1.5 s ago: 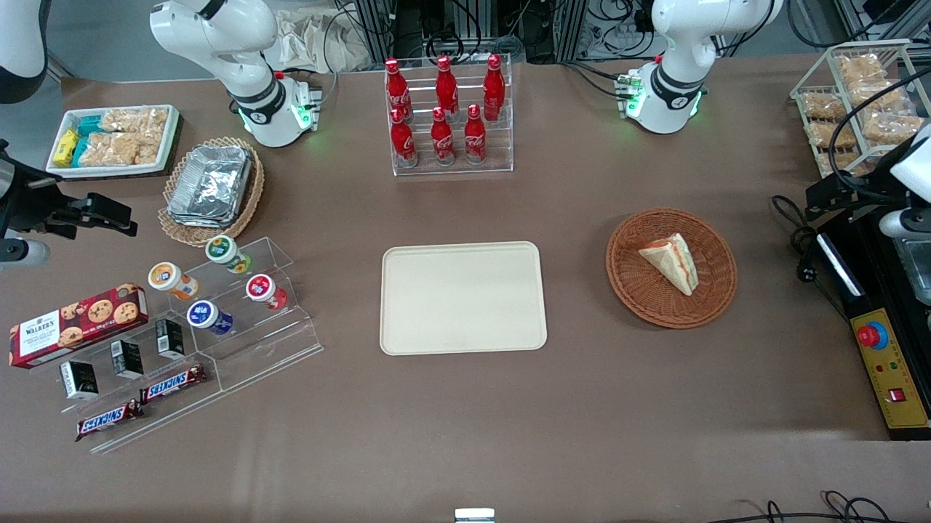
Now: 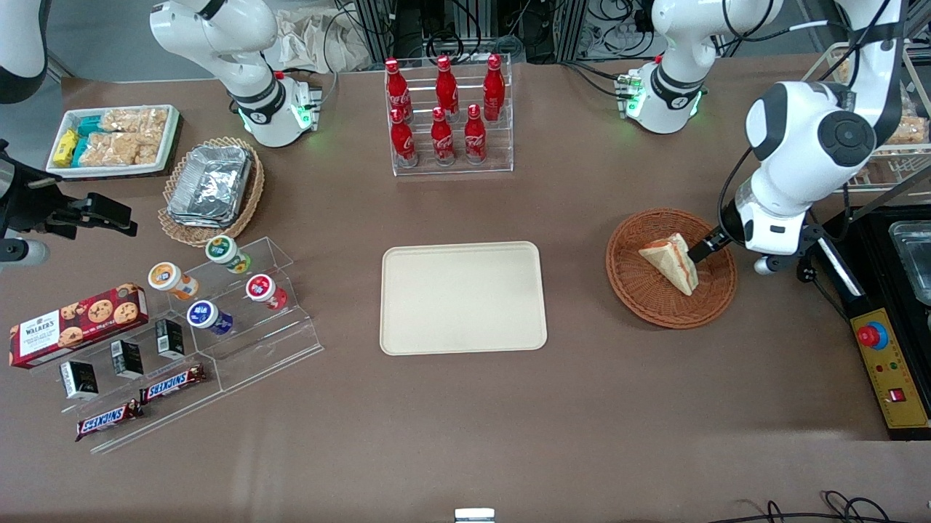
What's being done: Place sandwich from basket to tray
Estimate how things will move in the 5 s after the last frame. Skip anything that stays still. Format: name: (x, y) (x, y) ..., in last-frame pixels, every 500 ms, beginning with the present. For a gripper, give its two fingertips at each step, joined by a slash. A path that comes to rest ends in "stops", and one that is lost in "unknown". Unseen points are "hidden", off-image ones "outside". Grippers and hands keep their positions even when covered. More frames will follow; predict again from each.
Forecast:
triangular sandwich: (671, 261) (671, 261) (671, 261) (671, 265) (684, 272) (704, 257) (674, 253) (588, 270) (545, 287) (532, 293) (526, 295)
gripper: (693, 260)/(724, 236) (676, 268)/(700, 242) (663, 268)/(687, 244) (663, 266)/(677, 252) (679, 270)/(686, 264) (706, 247)/(714, 243) (663, 230)/(674, 227) (573, 238)/(583, 237) (541, 271)/(550, 270) (521, 277)/(529, 277) (521, 282)/(529, 282)

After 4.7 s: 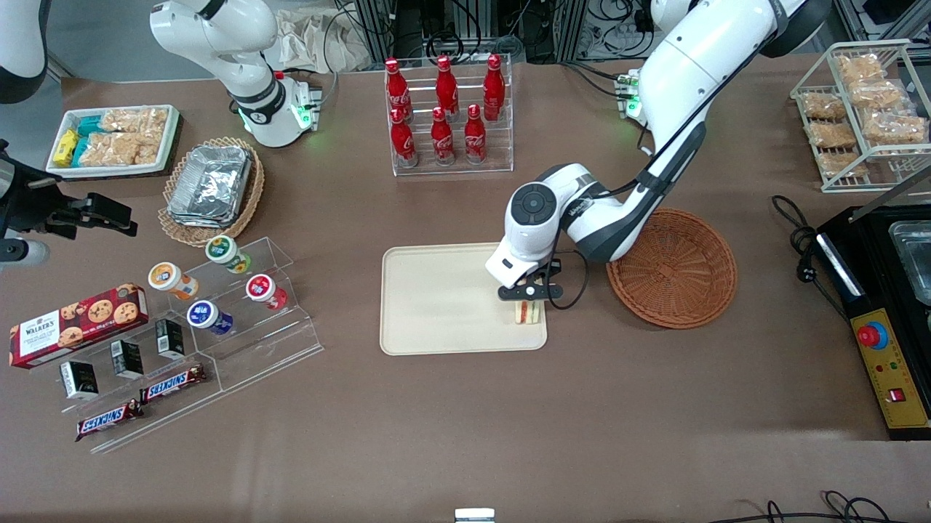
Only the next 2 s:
gripper: (522, 281)/(531, 281) (515, 285)/(532, 285) (511, 293)/(551, 288) (599, 249)/(649, 237) (741, 179)/(800, 179)

